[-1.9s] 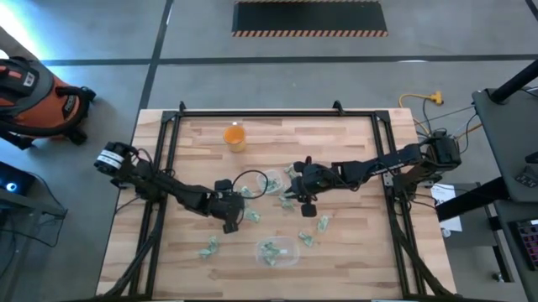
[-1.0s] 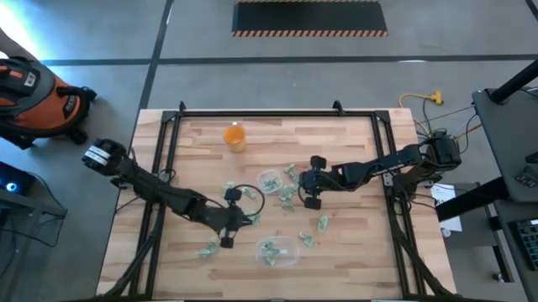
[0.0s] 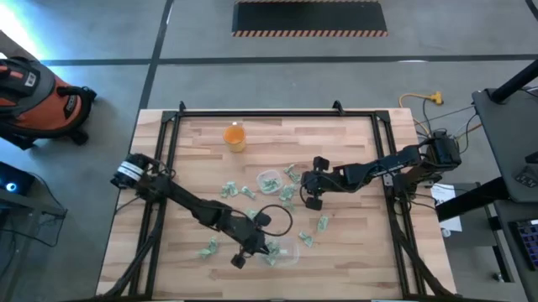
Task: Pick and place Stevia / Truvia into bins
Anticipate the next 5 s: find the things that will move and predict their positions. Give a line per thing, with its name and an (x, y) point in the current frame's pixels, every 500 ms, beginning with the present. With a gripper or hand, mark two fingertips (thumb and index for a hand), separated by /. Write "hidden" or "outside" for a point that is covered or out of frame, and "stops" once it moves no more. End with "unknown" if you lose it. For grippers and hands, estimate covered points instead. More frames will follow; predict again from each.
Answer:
green sweetener packet: (288, 205) (288, 205) (288, 205) (288, 205) (288, 205) (288, 205) (288, 204) (286, 201) (280, 189) (273, 179) (271, 180)
robot's left gripper: (269, 253)/(269, 253) (272, 246)/(269, 253) (264, 230)/(261, 239) (255, 222)/(254, 231) (254, 220)/(252, 230) (254, 220)/(252, 230) (253, 220)/(252, 230) (253, 220)/(252, 230) (252, 220)/(251, 229) (249, 219)/(248, 228) (245, 213)/(245, 222)
robot's right gripper: (304, 185)/(304, 182) (303, 187)/(304, 184) (306, 196)/(306, 193) (295, 205)/(294, 201) (294, 208)/(293, 199) (291, 211)/(290, 202) (291, 205)/(291, 201) (292, 202)/(292, 202) (283, 184)/(283, 184) (279, 173)/(279, 173) (275, 171)/(275, 171)

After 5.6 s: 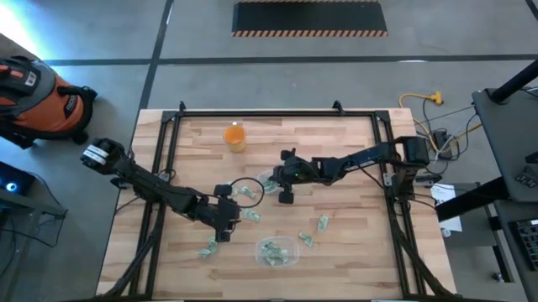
green sweetener packet: hidden hidden hidden (225, 190) hidden hidden (226, 190) (227, 190) (228, 190) (240, 190) (256, 185)
hand on the right: outside outside outside outside (56, 93)/(68, 95) (53, 94)/(61, 98) (43, 93)/(48, 101) (7, 83)/(13, 96) (23, 21)/(32, 28) (3, 15)/(8, 23) outside
hand on the left: outside outside outside outside outside outside (19, 78)/(15, 94) (18, 67)/(10, 80) (13, 67)/(8, 81) outside outside
robot's left gripper: (241, 211)/(240, 220) (240, 211)/(240, 220) (240, 211)/(240, 220) (222, 189)/(225, 196) (219, 188)/(222, 195) (221, 186)/(224, 193) (222, 186)/(225, 193) (226, 190)/(228, 195) (229, 192)/(229, 192) (241, 188)/(241, 188) (259, 177)/(259, 178)
robot's right gripper: (270, 178)/(270, 178) (274, 177)/(274, 175) (273, 179)/(274, 172) (273, 182)/(273, 176) (279, 198)/(278, 194) (284, 208)/(283, 205) (289, 210)/(288, 207) (290, 209)/(290, 206) (290, 207)/(290, 204) (295, 204)/(295, 201) (299, 203)/(299, 200)

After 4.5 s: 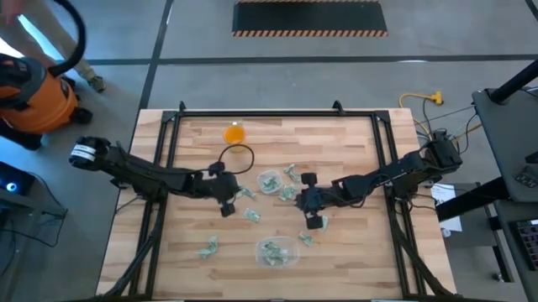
green sweetener packet: (240, 190) (256, 185) (272, 180) stops
green sweetener packet: (295, 177) (295, 177) (295, 177) (295, 177) (295, 177) (295, 177) (295, 177) (295, 177) (295, 176) (292, 176) (284, 177)
robot's left gripper: (241, 188)/(241, 188) (259, 177)/(259, 178) (269, 178)/(269, 178) (268, 172)/(270, 180) (266, 174)/(268, 185) (259, 180)/(260, 190) (259, 180)/(260, 190) (259, 180)/(260, 190) (259, 180)/(260, 190) (257, 180)/(258, 191) (247, 178)/(248, 188)
robot's right gripper: (295, 204)/(295, 201) (299, 203)/(299, 200) (299, 203)/(299, 201) (300, 203)/(299, 201) (298, 189)/(298, 185) (295, 178)/(296, 171) (294, 182)/(296, 175) (295, 178)/(296, 173) (298, 178)/(298, 178) (298, 178)/(298, 178) (290, 177)/(290, 177)

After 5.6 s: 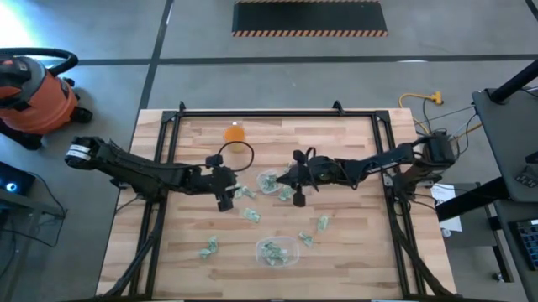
green sweetener packet: (238, 193) (238, 193) (238, 193) (238, 193) (238, 193) (238, 193) (238, 193) (238, 192) (239, 194) (247, 206) (258, 225)
orange shop vacuum: (34, 96) (32, 98) (24, 102) stops
robot's left gripper: (237, 176)/(239, 186) (237, 177)/(239, 187) (237, 177)/(239, 187) (237, 178)/(239, 187) (233, 183)/(235, 192) (234, 178)/(236, 187) (238, 181)/(240, 189) (238, 183)/(239, 188) (239, 188)/(239, 188) (247, 195)/(247, 195) (257, 219)/(257, 219)
robot's right gripper: (276, 180)/(276, 180) (272, 180)/(272, 180) (272, 181)/(272, 179) (272, 183)/(272, 177) (279, 191)/(278, 187) (283, 192)/(282, 189) (285, 194)/(284, 191) (286, 195)/(286, 192) (290, 196)/(289, 193) (301, 190)/(301, 188) (308, 192)/(309, 190)

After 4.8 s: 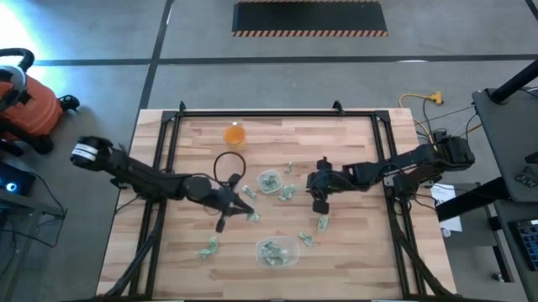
green sweetener packet: (251, 214) (267, 242) (274, 254) stops
robot's left gripper: (254, 210)/(254, 210) (270, 237)/(270, 237) (275, 250)/(275, 250) (273, 245)/(272, 248) (266, 233)/(263, 241) (257, 218)/(256, 227) (253, 215)/(252, 224) (247, 213)/(247, 222) stops
robot's right gripper: (306, 191)/(307, 189) (308, 193)/(308, 191) (306, 195)/(306, 192) (306, 194)/(306, 191) (315, 211)/(314, 209) (310, 204)/(309, 201) (298, 198)/(297, 190) (290, 193)/(290, 186) (295, 193)/(295, 188) (297, 191)/(297, 190) (289, 186)/(289, 186)

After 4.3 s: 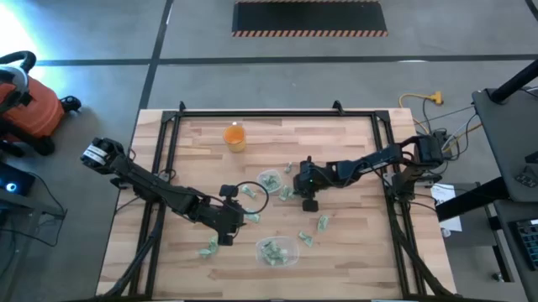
green sweetener packet: (291, 193) (286, 187) (276, 180) (268, 179) stops
green sweetener packet: (248, 192) (248, 192) (248, 192) (248, 192) (248, 192) (248, 192) (248, 192) (248, 192) (248, 193) (248, 194) (250, 205)
robot's left gripper: (247, 213)/(246, 222) (246, 213)/(246, 222) (246, 212)/(246, 222) (246, 212)/(245, 221) (246, 212)/(245, 221) (241, 198)/(241, 207) (241, 187)/(242, 195) (247, 183)/(247, 191) (247, 186)/(247, 192) (247, 188)/(247, 189) (249, 199)/(249, 200)
robot's right gripper: (296, 192)/(296, 190) (295, 190)/(295, 190) (280, 180)/(280, 180) (272, 179)/(272, 179) (271, 181)/(271, 174) (279, 193)/(278, 186) (286, 199)/(285, 194) (292, 203)/(290, 198) (292, 202)/(290, 198) (294, 204)/(293, 200) (300, 204)/(299, 200)

